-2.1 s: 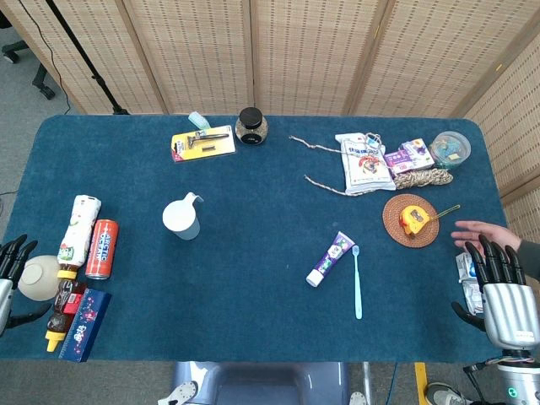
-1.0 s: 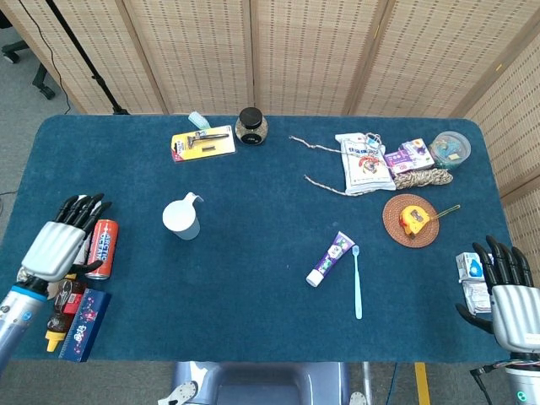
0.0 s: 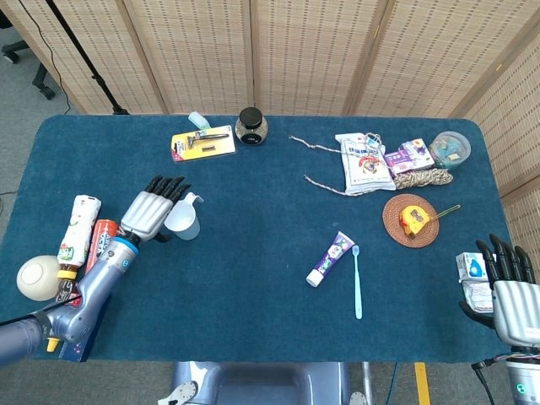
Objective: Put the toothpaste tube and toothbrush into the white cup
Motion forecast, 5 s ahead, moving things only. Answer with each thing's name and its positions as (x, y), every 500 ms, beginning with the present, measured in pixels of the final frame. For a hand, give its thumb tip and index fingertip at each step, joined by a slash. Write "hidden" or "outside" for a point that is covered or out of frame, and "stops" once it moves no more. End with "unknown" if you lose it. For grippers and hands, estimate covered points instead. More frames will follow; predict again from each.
white cup: (181, 217) (181, 217) (181, 216) (184, 213) (209, 203) (258, 207) (275, 216) stops
left robot hand: (170, 239)/(191, 186) (180, 238)/(199, 189) (179, 235)/(197, 192) (182, 232)/(197, 192) (205, 224)/(220, 186) (253, 227)/(269, 190) (272, 238)/(290, 197) (279, 246)/(299, 197) (267, 243)/(286, 190) (202, 236)/(217, 176) (114, 244)/(114, 178)
right robot hand: (460, 301)/(477, 240) (461, 300)/(479, 240) (461, 301)/(479, 240) (460, 301)/(479, 241) (461, 301)/(479, 240) (468, 298)/(490, 237) (472, 297)/(497, 236) (475, 296)/(500, 235) (474, 296)/(498, 236) (455, 295)/(467, 234) (410, 291)/(403, 233)

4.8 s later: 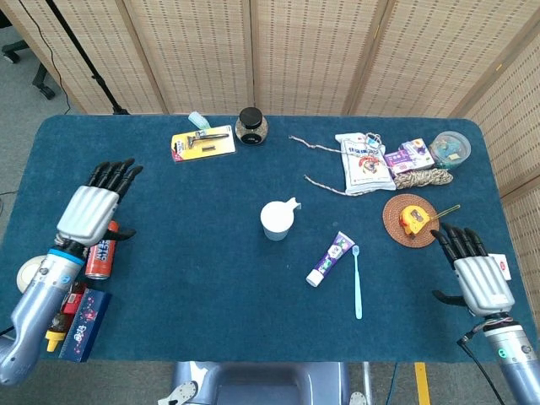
purple toothpaste tube: (330, 258) (330, 258) (330, 258) (330, 258) (329, 259) (324, 260) (322, 255) (324, 216) (300, 187) (263, 184) (265, 197)
left robot hand: (136, 232)/(143, 167) (81, 262)/(71, 195) (63, 276)/(50, 210) (66, 278)/(55, 212) (68, 279)/(58, 213) (70, 281)/(61, 214) (71, 281)/(62, 215) (71, 283)/(63, 216) (71, 284)/(64, 217) (73, 286)/(67, 219) (78, 289)/(73, 222)
right robot hand: (433, 292)/(431, 230) (376, 290)/(360, 237) (336, 288)/(313, 247) (330, 283)/(309, 248) (325, 279)/(309, 253) (317, 278)/(303, 257) (314, 269)/(305, 250) (318, 227)/(316, 208) (296, 195)/(299, 173) (260, 188)/(267, 166) (263, 201)/(269, 180)

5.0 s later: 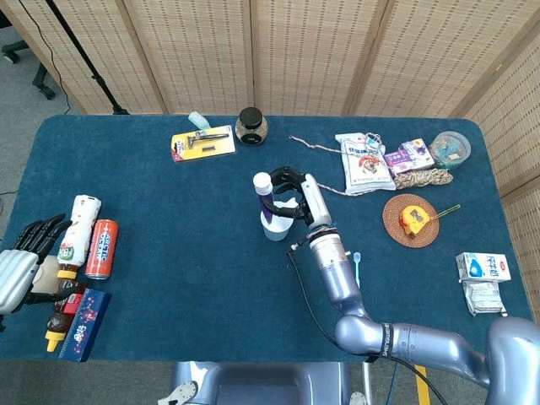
purple toothpaste tube: (265, 197) (267, 201) (267, 206) (269, 214) (268, 219) stops
left robot hand: (78, 289)/(73, 222) (80, 289)/(76, 223) (80, 289)/(77, 223) (81, 289)/(79, 223) (82, 289)/(80, 224) (83, 290)/(82, 225) (83, 291)/(83, 225) (84, 292)/(85, 227) stops
right robot hand: (263, 201)/(269, 180) (265, 207)/(271, 185) (264, 211)/(269, 192) (265, 219)/(270, 201) (264, 223)/(267, 200) (271, 222)/(267, 198) (298, 217)/(295, 182) (340, 259)/(335, 215) (367, 303)/(348, 251) (365, 313)/(339, 267) (363, 317)/(332, 275)

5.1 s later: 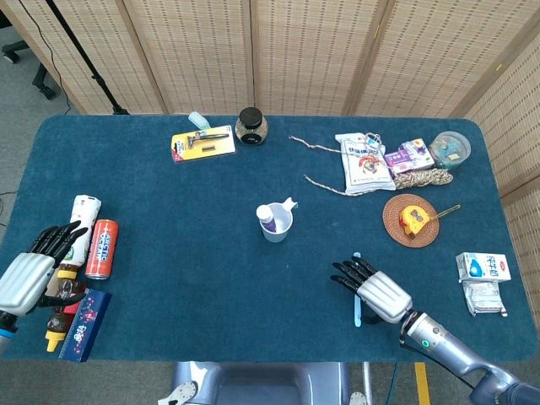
light blue toothbrush: (358, 290) (356, 290) (355, 289) (355, 289) (355, 289) (355, 289) (355, 289) (355, 287) (354, 283) (354, 277) (331, 237)
right robot hand: (362, 318)/(331, 277) (351, 319)/(319, 281) (330, 305)/(305, 267) (332, 299)/(315, 271) (331, 300)/(321, 281) (331, 298)/(323, 283) (332, 297)/(327, 286) (334, 297)/(329, 287) (334, 296)/(330, 287) (333, 286)/(331, 277) (329, 241)/(327, 230)

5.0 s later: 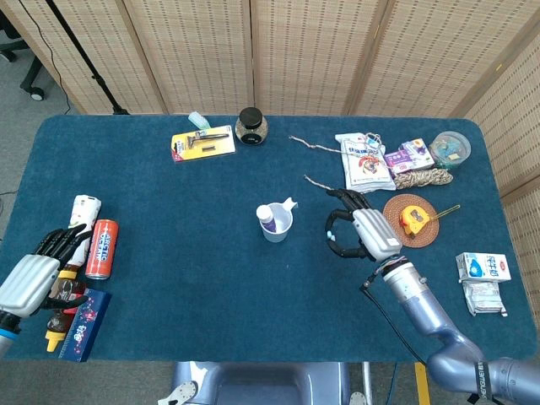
light blue toothbrush: (331, 237) (320, 217) (305, 204) (288, 201) (287, 202) (284, 202) (281, 204) (281, 208) (281, 216) (289, 218) (284, 207)
right robot hand: (329, 241)/(327, 230) (321, 219)/(320, 208) (305, 209)/(304, 197) (289, 207)/(289, 194) (289, 206)/(288, 194) (282, 207)/(283, 195) (280, 203)/(281, 191) (280, 203)/(282, 191) (282, 212)/(283, 200) (289, 214)/(283, 192) (319, 210)/(312, 180)

